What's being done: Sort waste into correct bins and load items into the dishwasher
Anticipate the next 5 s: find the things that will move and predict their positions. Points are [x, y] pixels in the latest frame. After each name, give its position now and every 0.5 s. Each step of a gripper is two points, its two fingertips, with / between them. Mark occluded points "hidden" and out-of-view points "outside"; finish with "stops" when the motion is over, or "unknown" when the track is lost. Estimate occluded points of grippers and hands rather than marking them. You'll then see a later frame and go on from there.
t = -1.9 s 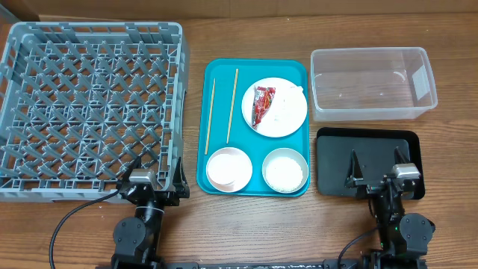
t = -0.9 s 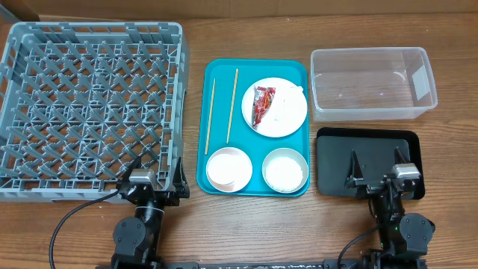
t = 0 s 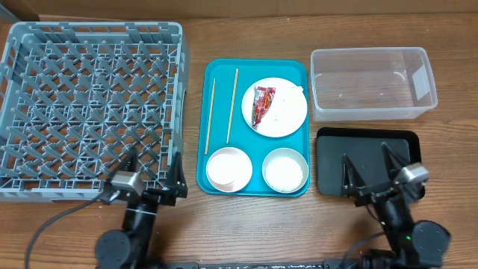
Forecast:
white cup: [223, 169] [223, 169] [223, 169] [223, 169] [228, 170] [245, 117] [269, 116] [258, 117] [248, 113] [242, 109] [233, 104]
robot's left gripper: [136, 148]/[177, 152] [135, 127]/[180, 126] [164, 128]/[200, 124] [148, 122]/[191, 117] [121, 131]/[168, 124] [143, 118]/[187, 118] [219, 102]/[231, 111] [250, 107]/[248, 108] [251, 108]/[248, 109] [250, 107]/[245, 121] [248, 109]/[245, 118]
robot's right gripper: [345, 154]/[384, 143] [361, 118]/[399, 118] [323, 126]/[348, 127] [232, 166]/[256, 160] [244, 166]/[244, 166] [269, 109]/[269, 109] [285, 108]/[285, 108] [269, 105]/[269, 105] [261, 96]/[261, 96] [255, 93]/[255, 92] [255, 98]/[255, 88]

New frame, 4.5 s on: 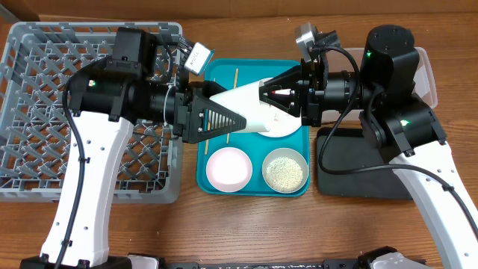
white cup: [242, 109] [233, 104] [225, 99] [177, 134] [135, 171] [152, 176] stops
red wrapper: hidden hidden [262, 104] [262, 104] [262, 104] [262, 104] [262, 104] [262, 104] [262, 104] [270, 90] [322, 82]
robot's left gripper: [250, 107]/[245, 121] [248, 109]/[245, 118] [232, 102]/[232, 107] [147, 149]/[172, 142] [120, 178]/[144, 165] [130, 189]/[160, 171] [121, 129]/[160, 118] [131, 128]/[176, 128] [106, 139]/[159, 140] stops
robot's right gripper: [255, 93]/[255, 92] [255, 98]/[255, 88] [258, 106]/[263, 85] [283, 110]/[306, 111] [286, 113]/[311, 114] [286, 114]/[312, 114] [273, 116]/[302, 113] [252, 110]/[275, 109] [255, 116]/[266, 117] [270, 110]/[270, 110] [324, 88]/[336, 92]

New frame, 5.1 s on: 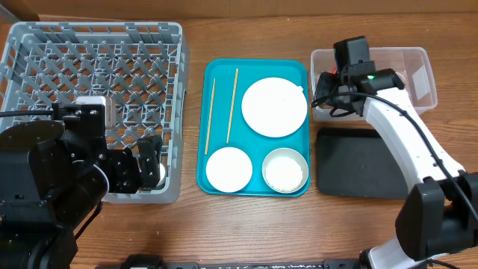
crumpled white napkin: [289, 105] hidden hidden hidden [308, 70] [338, 94] stops
robot's right gripper: [319, 91]/[337, 96] [271, 104]/[293, 104] [282, 107]/[298, 109] [284, 113]/[284, 113] [317, 73]/[317, 73] [319, 84]/[343, 89] [296, 130]/[317, 128] [262, 181]/[274, 177] [265, 182]/[271, 180] [268, 181]/[270, 180] [269, 182]/[272, 181]

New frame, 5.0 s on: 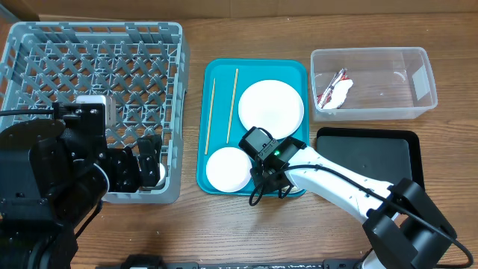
pale grey bowl: [285, 170] [291, 168] [328, 156] [339, 151] [336, 145] [347, 140] [358, 145] [355, 147] [354, 147] [353, 147] [329, 149]
white rice: [284, 173] [291, 172] [331, 162] [346, 161] [345, 162] [351, 163] [360, 168] stops
robot's right gripper: [269, 182]/[272, 181] [271, 171]/[271, 171] [328, 139]/[328, 139] [333, 160]/[333, 160] [336, 146]/[336, 146] [344, 138]/[344, 138] [363, 141]/[363, 141] [361, 141]/[361, 141] [357, 145]/[357, 145] [359, 141]/[359, 141] [328, 150]/[328, 150]

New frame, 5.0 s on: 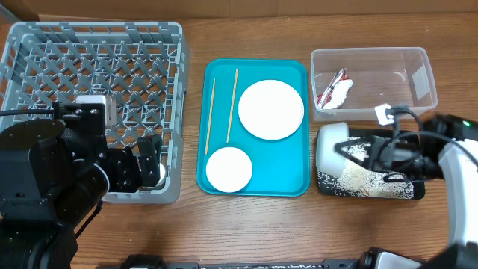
pale grey bowl: [332, 149] [303, 154] [292, 157] [285, 160] stops
robot's right gripper: [331, 150]/[332, 150] [281, 157]/[281, 157] [263, 165]/[275, 162] [257, 152]/[274, 148] [269, 144]/[309, 128] [276, 156]/[315, 137] [358, 130]/[405, 126] [371, 147]/[413, 153] stops

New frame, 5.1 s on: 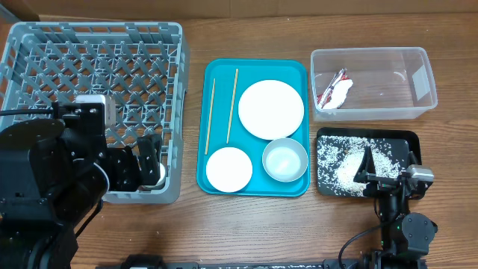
wooden chopstick: [210, 117] [210, 117] [210, 117] [210, 117] [215, 115] [195, 95] [148, 88] [142, 100] [165, 94] [163, 105] hidden
robot's left gripper: [107, 136]/[159, 136] [147, 113]/[192, 111] [202, 105]/[228, 106] [205, 119]/[222, 120] [213, 122]/[219, 122] [198, 101]/[199, 101] [142, 85]/[142, 85] [141, 101]/[141, 101] [164, 92]/[165, 92] [155, 86]/[173, 86] [215, 102]/[233, 103]

